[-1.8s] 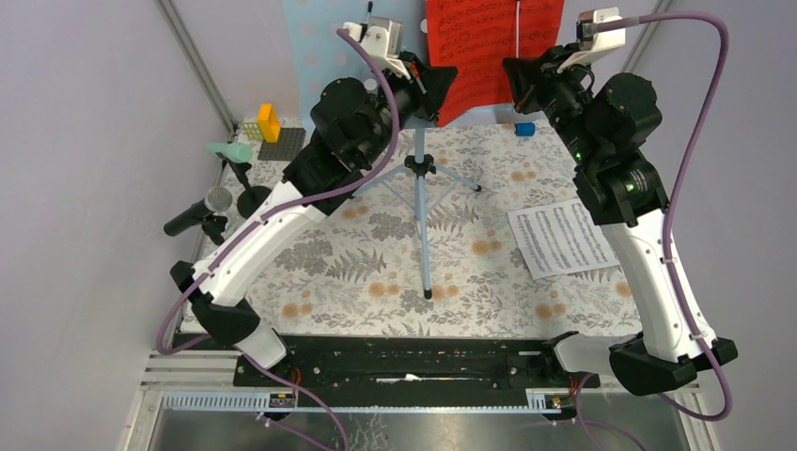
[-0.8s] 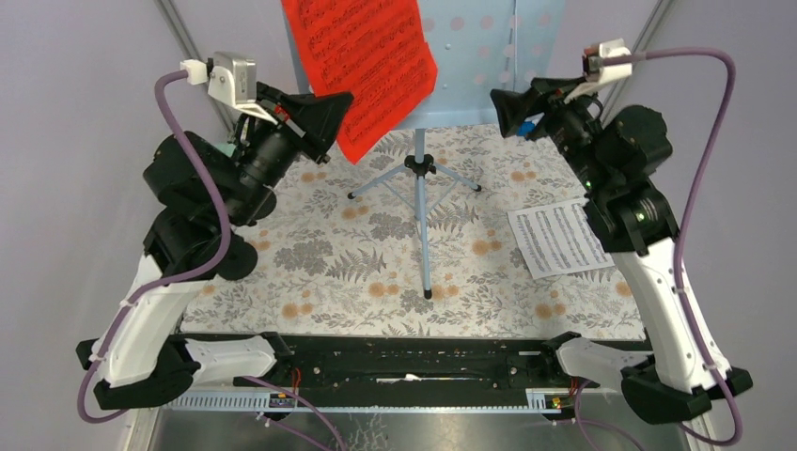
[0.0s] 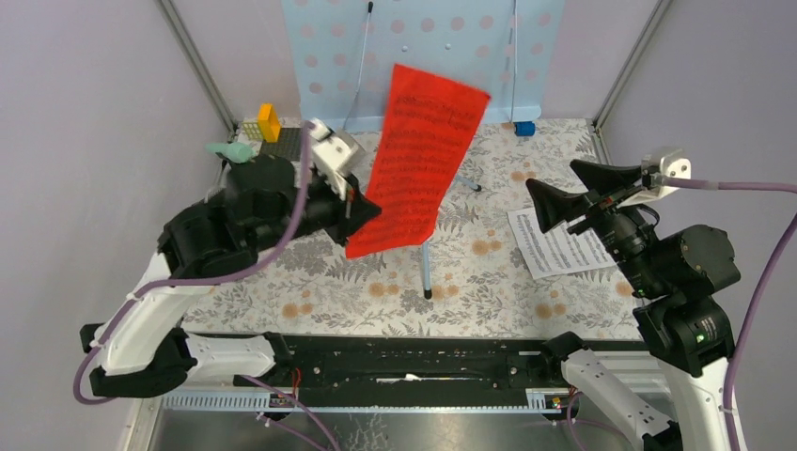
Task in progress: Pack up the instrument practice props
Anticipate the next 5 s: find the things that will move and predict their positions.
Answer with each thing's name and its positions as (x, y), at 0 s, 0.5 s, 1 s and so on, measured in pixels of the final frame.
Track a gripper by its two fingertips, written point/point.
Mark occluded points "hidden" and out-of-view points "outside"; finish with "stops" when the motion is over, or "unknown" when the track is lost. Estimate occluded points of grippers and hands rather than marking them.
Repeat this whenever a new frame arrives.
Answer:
red sheet of music: (415, 162) (445, 232) (508, 248) (569, 257) (563, 255) (552, 257) (549, 256) (541, 248) (538, 244) (544, 244) (548, 243)
white sheet of music: (568, 237) (568, 237) (568, 237) (569, 237) (573, 237) (577, 236) (580, 235) (584, 234) stops
robot's left gripper: (382, 209)/(382, 209) (440, 280)/(440, 280) (525, 283)/(525, 283) (550, 282)/(550, 282) (533, 241)/(533, 241) (532, 226)/(532, 226) (536, 226)/(536, 226) (531, 214)/(532, 215) (520, 215)/(521, 216) (515, 219)/(526, 227) (516, 219)/(527, 228)
robot's right gripper: (527, 176)/(569, 158) (576, 178)/(623, 173) (636, 195)/(685, 190) (637, 203)/(687, 197) (605, 203)/(655, 199) (580, 204)/(629, 200) (573, 205)/(621, 201) (539, 220)/(583, 220) (518, 240)/(557, 247) (501, 264)/(522, 272) (494, 275)/(505, 281)

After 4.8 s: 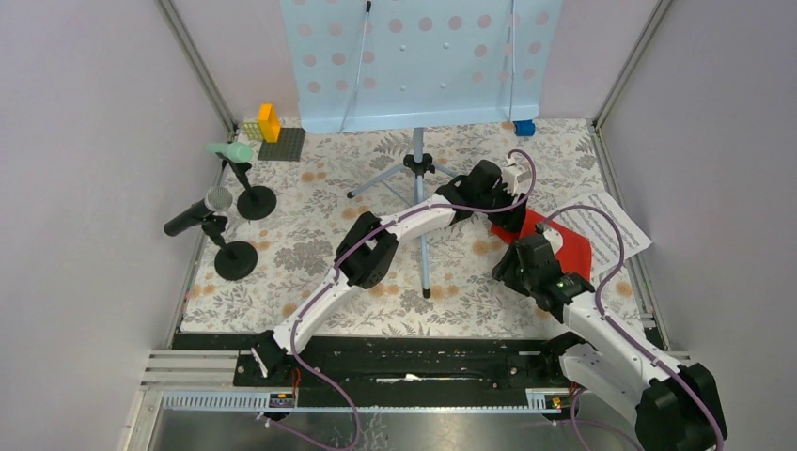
red sheet of music: (548, 244) (548, 240) (555, 240) (555, 246) (556, 242) (557, 237) (557, 230) (557, 233) (553, 231) (563, 236) (590, 251)
white sheet of music: (589, 234) (589, 234) (589, 234) (589, 234) (590, 236) (591, 239) (590, 246) stops
robot's left gripper: (515, 219)/(527, 228) (517, 221)/(527, 229) (517, 229)/(527, 237) (519, 231)/(527, 238) (521, 235)/(523, 236) (525, 240)/(526, 241) (524, 239)/(531, 246) (517, 229)/(530, 244) (516, 234)/(517, 235) (526, 231)/(526, 231) (550, 238)/(550, 239)
robot's right gripper: (494, 270)/(509, 278) (511, 263)/(522, 270) (539, 210)/(555, 223) (531, 231)/(539, 238) (514, 271)/(514, 271) (544, 238)/(545, 239) (561, 196)/(562, 197) (570, 196)/(573, 199) (570, 216)/(574, 220) (577, 219)/(583, 224) (588, 218)/(595, 223)

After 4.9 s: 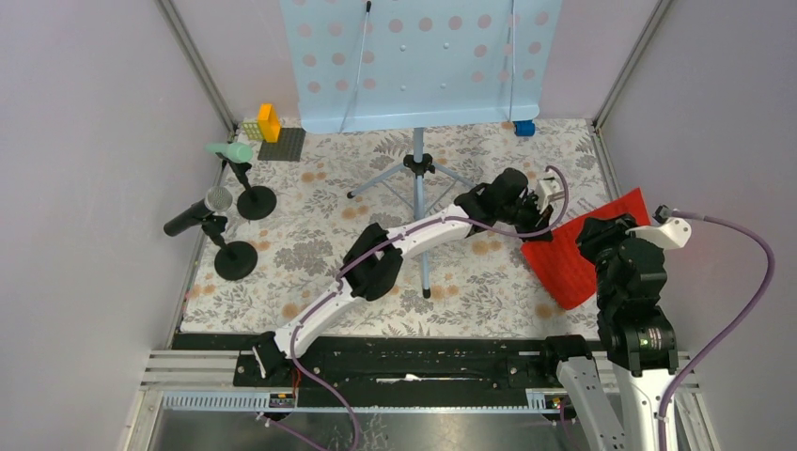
red sheet of music: (589, 247) (594, 280) stops
robot's left gripper: (551, 236)/(552, 237) (524, 232)/(538, 249) (501, 197)/(523, 218) (452, 284)/(476, 308) (377, 236)/(405, 241) (379, 186)/(403, 198) (401, 149)/(421, 172) (417, 150)/(428, 172) (425, 136)/(433, 157) (433, 142)/(433, 146) (433, 145)/(434, 151)
robot's right gripper: (589, 217)/(596, 222) (584, 222)/(595, 230) (559, 220)/(580, 230) (548, 226)/(573, 236) (512, 237)/(535, 245) (492, 241)/(507, 249) (490, 244)/(505, 251) (490, 247)/(505, 254) (489, 251)/(505, 258) (489, 251)/(505, 259) (483, 227)/(494, 238)

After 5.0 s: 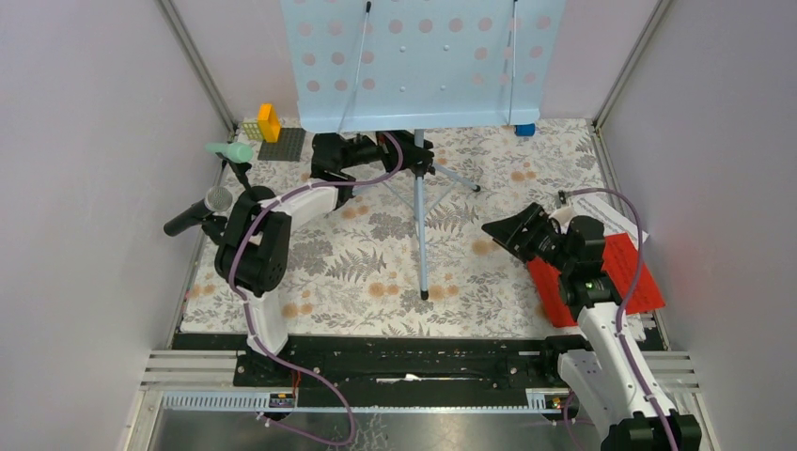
light blue music stand: (421, 107) (411, 113) (409, 115) (419, 119) (431, 127) stops
robot's left gripper: (433, 146)/(434, 151) (427, 163)/(428, 169) (424, 168)/(426, 174) (432, 175)/(434, 181) (442, 186)/(443, 193) stops
robot's right gripper: (483, 226)/(494, 236) (464, 223)/(473, 232) (464, 225)/(474, 234) (463, 225)/(474, 235) (459, 210)/(463, 225) (459, 183)/(455, 207) (449, 190)/(447, 202) (445, 193)/(443, 202) (439, 193)/(437, 205) (439, 193)/(437, 205) (444, 194)/(440, 213)

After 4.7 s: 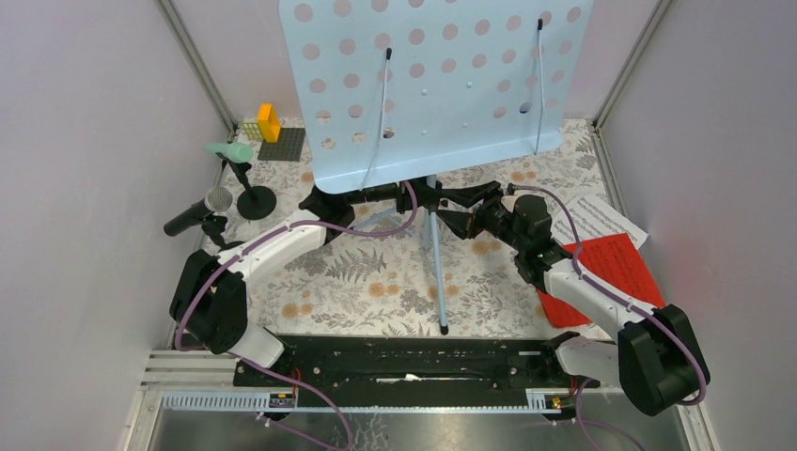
robot's right gripper: (439, 191)/(436, 210) (448, 197)/(445, 209) (446, 201)/(445, 207) (438, 201)/(438, 201) (437, 199)/(437, 199) (436, 198)/(437, 197) (438, 218)/(459, 190) (460, 210)/(474, 220) (466, 198)/(459, 221) (457, 192)/(449, 212) (447, 188)/(443, 200)

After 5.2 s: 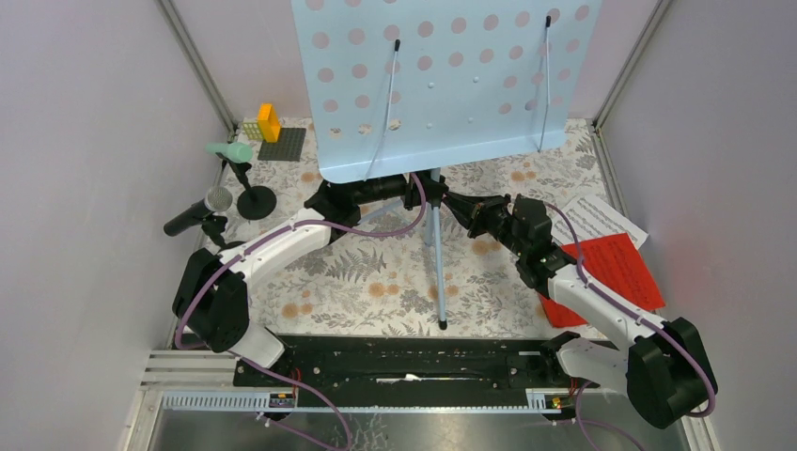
robot's right gripper: (445, 195)/(445, 196) (441, 191)/(441, 192) (439, 191)/(440, 190) (436, 195)/(437, 194) (441, 205)/(445, 193) (457, 221)/(482, 205) (465, 193)/(472, 204) (448, 204)/(450, 218) (473, 183)/(475, 198) (460, 192)/(460, 203) (455, 191)/(455, 196)

